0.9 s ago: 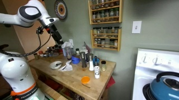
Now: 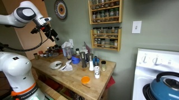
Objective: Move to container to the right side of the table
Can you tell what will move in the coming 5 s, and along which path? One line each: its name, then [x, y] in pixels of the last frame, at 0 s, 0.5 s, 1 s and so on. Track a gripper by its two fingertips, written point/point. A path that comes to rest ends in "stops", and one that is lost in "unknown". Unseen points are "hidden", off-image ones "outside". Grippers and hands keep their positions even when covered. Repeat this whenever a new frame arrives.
gripper: [59, 40]/[55, 42] [54, 40]/[48, 42] [52, 39]/[46, 41] [49, 46]/[42, 48] [50, 46]/[43, 48] [53, 49]/[48, 50] [53, 52]/[48, 51] [57, 53]/[53, 52] [56, 55]/[54, 53] [56, 55]/[56, 54] [57, 54]/[57, 54]

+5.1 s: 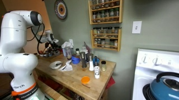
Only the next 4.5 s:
translucent plastic container: [57, 52] [54, 51] [53, 53] [55, 53] [58, 54] [60, 55] [66, 59] [67, 61] [72, 65] [76, 68]
gripper: [57, 53]/[57, 53] [55, 50]/[55, 50] [53, 53]/[53, 53] [56, 53]/[56, 53] [58, 54]/[58, 54] [60, 54]/[60, 54] [65, 59]/[65, 59] [67, 60]/[67, 60] [73, 65]/[73, 64] [76, 68]/[76, 68]

